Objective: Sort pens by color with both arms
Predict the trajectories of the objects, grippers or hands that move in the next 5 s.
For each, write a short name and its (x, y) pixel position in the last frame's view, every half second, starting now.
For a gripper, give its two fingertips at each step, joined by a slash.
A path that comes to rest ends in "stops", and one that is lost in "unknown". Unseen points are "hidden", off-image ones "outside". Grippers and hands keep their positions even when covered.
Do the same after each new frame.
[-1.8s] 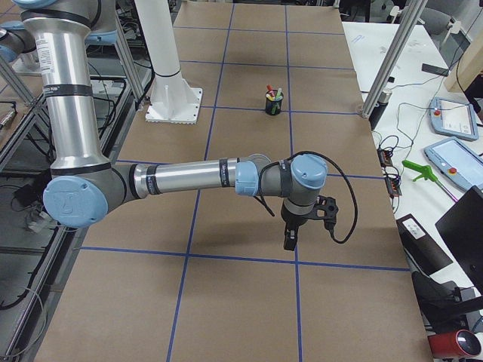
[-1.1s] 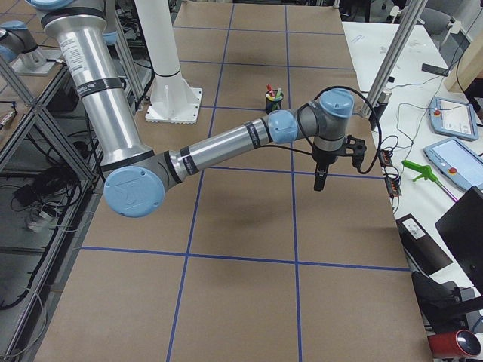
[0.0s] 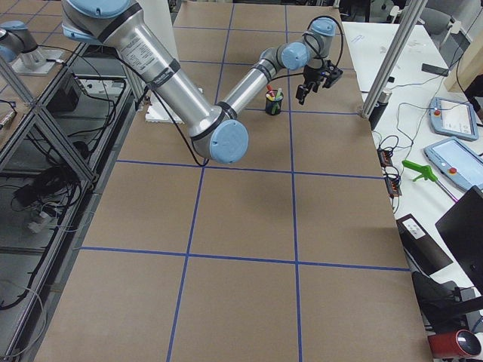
robot's right gripper: (311, 91)/(299, 102) (296, 84)/(282, 91) (287, 86)/(276, 95) (279, 89)/(272, 98) (281, 94)/(276, 102) (282, 94)/(278, 101) (282, 96)/(278, 102) (282, 98)/(279, 103) (282, 95)/(279, 101) (279, 97)/(277, 101) (277, 96)/(275, 99)

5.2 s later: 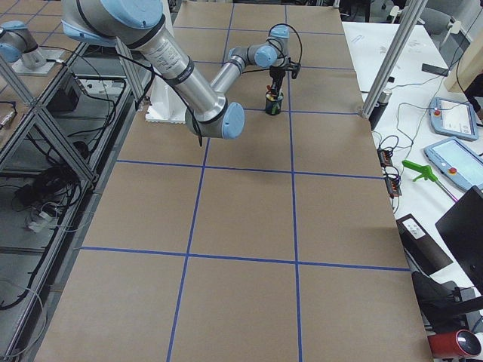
blue pen: (275, 102) (275, 102) (275, 102) (275, 102) (275, 102) (275, 102) (275, 101) (276, 100) (278, 99) (286, 97) (295, 95)
robot's left gripper: outside outside outside outside outside outside outside outside outside/(297, 1) (289, 10)/(294, 15) (283, 32)/(289, 35)
robot's right gripper: (277, 97)/(275, 100) (277, 98)/(276, 102) (279, 97)/(277, 101) (281, 98)/(279, 101) (281, 98)/(280, 101) (281, 98)/(280, 100) (281, 98)/(280, 100) (281, 98)/(280, 99) (287, 91)/(286, 93) (294, 79)/(293, 80) (305, 79)/(304, 81)

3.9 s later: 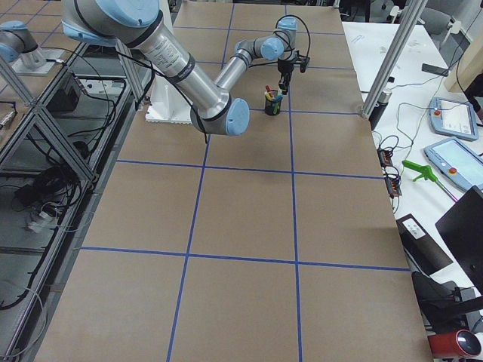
blue pen: (277, 99) (285, 97) (294, 95) (300, 103) (300, 134) (296, 144) (296, 144) (298, 138) (295, 134) stops
robot's left gripper: outside (290, 8)/(294, 13) (284, 29)/(290, 33) (274, 56)/(281, 59) (263, 76)/(269, 78) (258, 88)/(264, 90) (263, 90)/(267, 91) (265, 90)/(268, 91) (267, 91)/(268, 91) (267, 89)/(269, 89) (264, 72)/(265, 72)
robot's right gripper: (285, 93)/(285, 95) (294, 80)/(293, 82) (303, 78)/(301, 80) (314, 104)/(312, 106) (316, 131)/(316, 133) (309, 141)/(309, 143) (309, 142)/(309, 144) (312, 130)/(312, 132) (308, 124)/(309, 126) (304, 125)/(304, 128) (308, 123)/(309, 131)

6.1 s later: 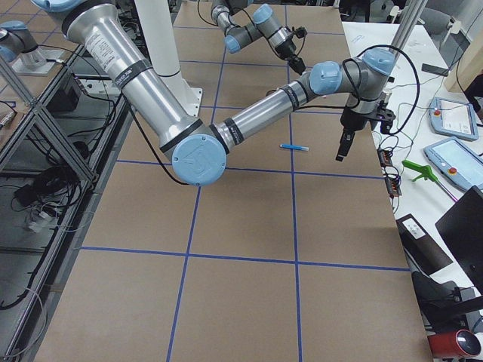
robot's left gripper: (308, 82)/(310, 82) (316, 89)/(317, 90) (313, 92)/(316, 93) (305, 77)/(309, 79) (301, 51)/(303, 55) (293, 35)/(294, 40) (289, 20)/(289, 26) (292, 9)/(291, 15) (293, 1)/(292, 7) stops
robot's right gripper: (343, 143)/(339, 159) (343, 142)/(341, 159) (337, 142)/(336, 160) (337, 142)/(336, 160) (331, 128)/(328, 144) (318, 99)/(310, 112) (305, 88)/(294, 101) (290, 85)/(290, 97) (277, 80)/(283, 90) (275, 83)/(284, 91) (278, 83)/(287, 90)

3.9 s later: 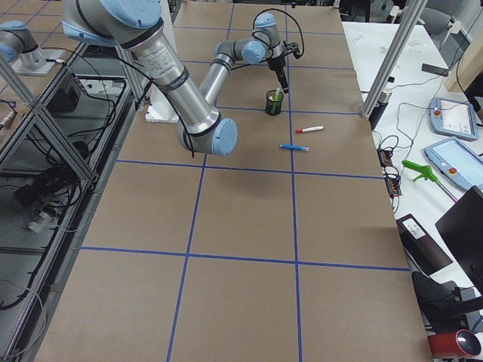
robot's right gripper: (278, 81)/(284, 91) (275, 82)/(283, 91) (278, 82)/(287, 90) (279, 86)/(286, 92) (277, 87)/(285, 92) (277, 89)/(284, 94) (279, 89)/(285, 92) (280, 89)/(285, 93) (280, 90)/(286, 94) stops

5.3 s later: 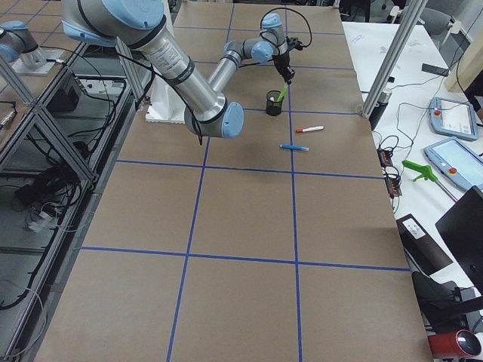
green pen: (282, 94) (296, 71) (305, 81) (314, 94) (321, 104) (318, 106) (314, 108) (312, 110) (311, 111) (311, 112) hidden
yellow pen: (275, 103) (275, 103) (275, 103) (275, 103) (275, 103) (275, 103) (275, 103) (276, 102) (279, 100) (286, 96) (301, 88)
robot's left gripper: outside/(303, 1) (301, 3)/(307, 7) (294, 28)/(303, 33) (284, 55)/(295, 62) (274, 82)/(285, 90) (264, 93)/(275, 101) (267, 97)/(274, 103) (269, 98)/(274, 102) (273, 97)/(275, 99) (274, 86)/(276, 88) (282, 73)/(283, 75)
robot's right gripper: (289, 80)/(290, 82) (301, 57)/(303, 59) (325, 69)/(326, 71) (331, 98)/(331, 100) (336, 96)/(336, 99) (333, 103)/(334, 106) (326, 103)/(327, 106) (320, 101)/(320, 104) (319, 101)/(319, 106) (330, 96)/(330, 109) (342, 118)/(340, 134)

